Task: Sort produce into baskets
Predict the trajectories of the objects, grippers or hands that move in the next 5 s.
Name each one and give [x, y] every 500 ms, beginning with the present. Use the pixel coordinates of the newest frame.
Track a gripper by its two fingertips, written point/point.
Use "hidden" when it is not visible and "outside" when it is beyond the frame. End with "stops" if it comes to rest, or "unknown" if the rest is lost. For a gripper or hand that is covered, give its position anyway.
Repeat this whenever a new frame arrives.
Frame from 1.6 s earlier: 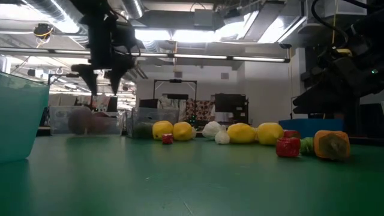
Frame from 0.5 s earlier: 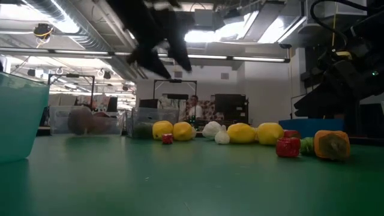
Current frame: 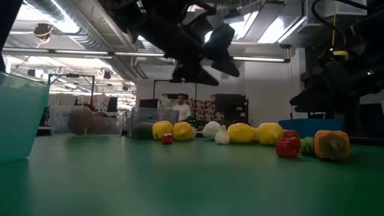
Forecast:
yellow lemon: [241, 133] [241, 133] [241, 133] [232, 133] [236, 125] [260, 99] [266, 79] [253, 70] [266, 36] [272, 10] [274, 4]
robot's left gripper: [220, 83]/[239, 75] [221, 98]/[237, 94] [234, 123]/[250, 125] [228, 136]/[243, 138] [232, 132]/[242, 133] [260, 106]/[272, 104] [277, 76]/[290, 73] [257, 74]/[266, 67] [274, 15]/[278, 2] [280, 4]/outside [283, 1]/outside
robot's right gripper: [291, 106]/[296, 113] [291, 106]/[296, 113] [291, 107]/[296, 114] [291, 107]/[296, 114] [291, 107]/[296, 114] [291, 100]/[305, 106] [292, 63]/[312, 68] [302, 24]/[320, 28] outside outside outside

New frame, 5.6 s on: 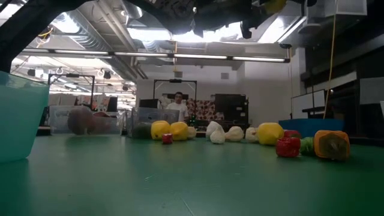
yellow lemon: [274, 4] [274, 5] [276, 6] [277, 8] [276, 11] [291, 23] [303, 49] [306, 81] [308, 107] hidden hidden
robot's left gripper: [284, 1]/outside outside [286, 2]/outside [285, 10]/outside [287, 23]/outside [277, 56]/[289, 37] [274, 67]/[286, 47] [262, 84]/[278, 67] [261, 86]/[277, 69] [260, 82]/[274, 65] [187, 84]/[194, 77]
robot's right gripper: outside outside outside outside outside/[276, 0] [283, 6]/[286, 9] [304, 44]/[311, 45] [300, 81]/[308, 79] [298, 109]/[306, 108] [288, 107]/[304, 106] [289, 68]/[301, 72]

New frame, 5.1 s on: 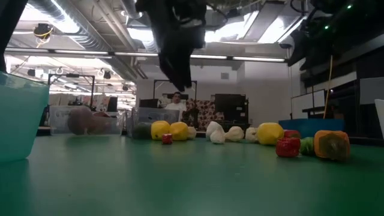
yellow lemon: [179, 131] [179, 131] [179, 131] [179, 131] [179, 131] [179, 131] [179, 131] [190, 130] [209, 130] [229, 132] [230, 133]
small white garlic bulb: [218, 136] [218, 136] [218, 136] [218, 136] [218, 136] [218, 136] [218, 136] [218, 136] [230, 137] [254, 138] [254, 138]
robot's left gripper: [183, 93]/[189, 89] [177, 112]/[191, 111] [176, 109]/[187, 116] [178, 108]/[189, 120] [182, 99]/[189, 114] [188, 108]/[190, 111] [184, 112]/[184, 112] [185, 126]/[185, 126] [207, 104]/[207, 104] [162, 113]/[162, 113] [159, 121]/[159, 121]

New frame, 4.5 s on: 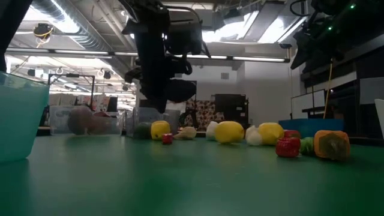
yellow lemon: [161, 130] [160, 130] [191, 131] [202, 132] [201, 133] [210, 113] [225, 80] [241, 47] [252, 8] hidden hidden
robot's left gripper: [162, 113]/[162, 113] [159, 121]/[159, 121] [208, 118]/[208, 118] [209, 102]/[212, 102] [204, 104]/[214, 106] [195, 130]/[208, 135] [200, 134]/[207, 135] [234, 65]/[242, 61] [257, 4]/outside outside outside
robot's right gripper: [294, 70]/[306, 74] [295, 71]/[307, 75] [295, 71]/[307, 75] [296, 73]/[308, 76] [296, 82]/[308, 85] [296, 82]/[308, 85] [295, 81]/[307, 85] [288, 15]/[284, 30] outside outside outside

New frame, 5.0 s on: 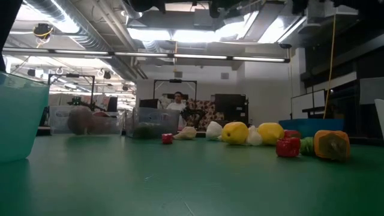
yellow lemon: hidden hidden hidden hidden hidden hidden [284, 41] [297, 62] hidden hidden hidden
robot's left gripper: outside outside outside outside outside outside [243, 42]/[256, 35] [239, 48]/[252, 40] [238, 51]/[251, 43] [232, 69]/[243, 63] [228, 103]/[244, 105]
robot's right gripper: outside outside outside outside outside outside outside/[261, 5] [292, 59]/[302, 58] [305, 95]/[318, 96] [296, 98]/[313, 102] [294, 97]/[309, 101]

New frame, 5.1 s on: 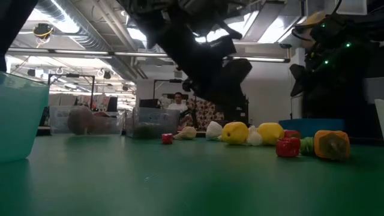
yellow lemon: [235, 133] [235, 134] [239, 92] [243, 50] [249, 8] hidden hidden hidden hidden hidden hidden
robot's left gripper: [228, 107]/[245, 108] [227, 130]/[245, 135] [229, 134]/[241, 138] [239, 70]/[250, 68] [247, 1]/outside outside stops
robot's right gripper: [294, 97]/[309, 101] [294, 99]/[310, 103] [293, 99]/[308, 103] [272, 46]/[273, 61] outside outside outside outside outside outside outside

